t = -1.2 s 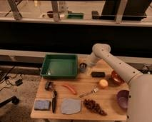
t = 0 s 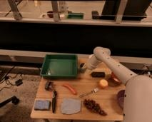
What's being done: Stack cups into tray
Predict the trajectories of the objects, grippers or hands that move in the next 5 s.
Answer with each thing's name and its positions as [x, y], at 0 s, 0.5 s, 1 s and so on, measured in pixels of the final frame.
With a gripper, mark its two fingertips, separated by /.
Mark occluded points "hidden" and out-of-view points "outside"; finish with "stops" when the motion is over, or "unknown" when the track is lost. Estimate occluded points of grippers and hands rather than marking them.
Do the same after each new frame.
blue metal cup: [82, 68] [82, 68] [83, 67] [84, 64] [83, 61] [75, 60] [69, 61] [63, 63] [62, 64] [65, 65] [65, 65]
robot's right gripper: [85, 76]/[82, 68] [84, 73]/[83, 72] [84, 71]/[84, 70] [86, 67]/[86, 66] [85, 64]/[84, 63] [76, 63]/[76, 62] [70, 63]/[70, 62] [65, 65]/[64, 64] [63, 66]/[62, 65] [65, 67]/[64, 66] [65, 66]/[65, 66]

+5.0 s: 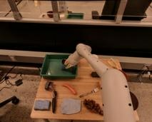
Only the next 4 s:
robot's right gripper: [65, 66]/[65, 66] [64, 66]/[64, 65] [65, 67]/[63, 64] [67, 70]/[61, 61] [68, 71]/[60, 60] stops

